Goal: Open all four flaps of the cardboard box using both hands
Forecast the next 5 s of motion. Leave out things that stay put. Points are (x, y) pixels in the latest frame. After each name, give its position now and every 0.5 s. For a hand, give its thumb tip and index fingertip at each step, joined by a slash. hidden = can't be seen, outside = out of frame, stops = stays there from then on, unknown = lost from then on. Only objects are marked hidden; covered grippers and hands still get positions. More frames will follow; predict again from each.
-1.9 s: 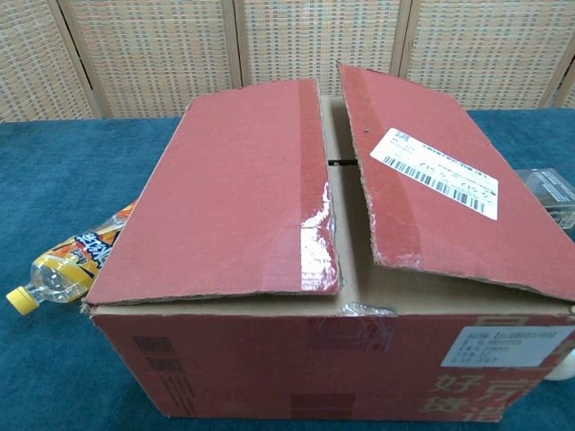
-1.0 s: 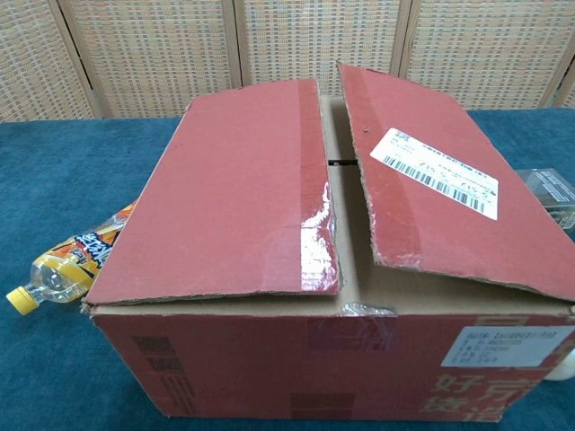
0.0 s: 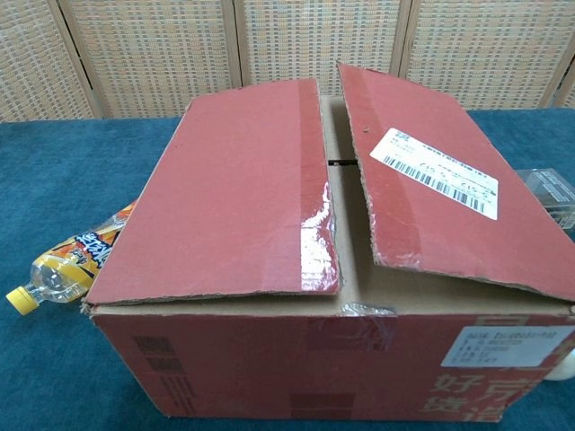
right robot hand: outside (544, 0)/(451, 38) (440, 12)/(353, 81) (410, 45)/(339, 107) (397, 50)/(330, 113) (388, 61)/(325, 123) (388, 72)/(332, 135) (397, 52)/(353, 124) (426, 7)/(384, 82) (481, 0)/(435, 25) outside

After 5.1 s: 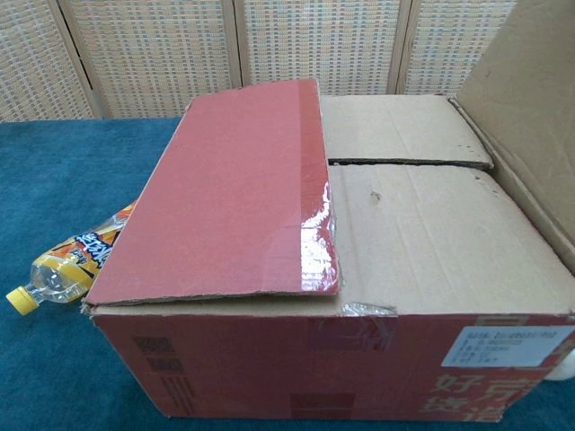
left robot hand: outside outside outside (11, 107)/(59, 27) (83, 117)/(183, 59) (219, 95)/(284, 103) (317, 109)/(350, 147) (338, 108)/(345, 157) (317, 80)/(311, 132) (266, 22)/(259, 86) (169, 1)/(169, 47)

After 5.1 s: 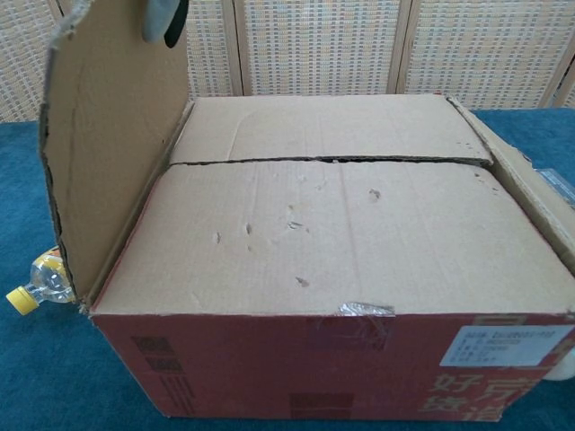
left robot hand: (148, 0)/(150, 40) (27, 0)/(55, 25) (10, 47)/(65, 55) (78, 66)/(131, 30) (149, 109)/(200, 38) (175, 144)/(242, 61) (193, 172)/(258, 84) (202, 169)/(257, 83) (203, 120)/(253, 46) (200, 39)/(246, 0) (196, 16)/(239, 0)

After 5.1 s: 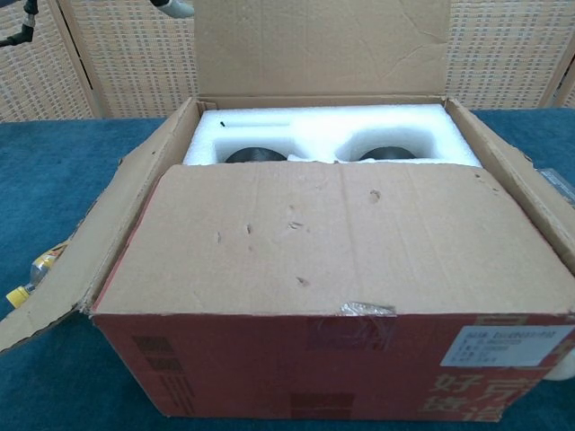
left robot hand: (195, 12)/(238, 0) (193, 25)/(225, 4) (199, 26)/(208, 29) (206, 50)/(216, 83) (224, 107)/(229, 132) (251, 149)/(248, 158) (260, 164)/(252, 168) (245, 103)/(247, 134) (216, 30)/(249, 87) (183, 0)/(249, 37) (146, 38)/(253, 10)

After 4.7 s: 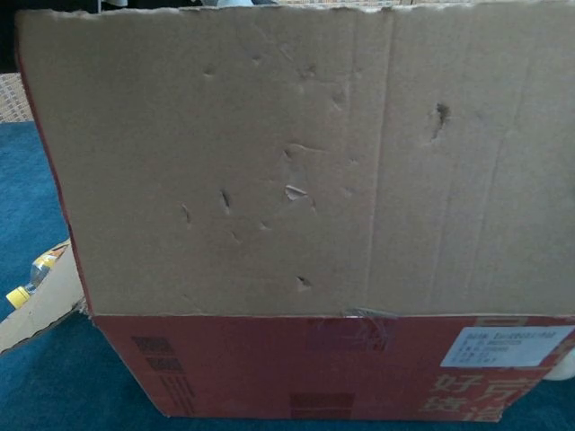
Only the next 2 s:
left robot hand: (171, 0)/(247, 18) (129, 63)/(257, 5) (128, 66)/(242, 0) (69, 57)/(129, 25) (0, 63)/(30, 50)

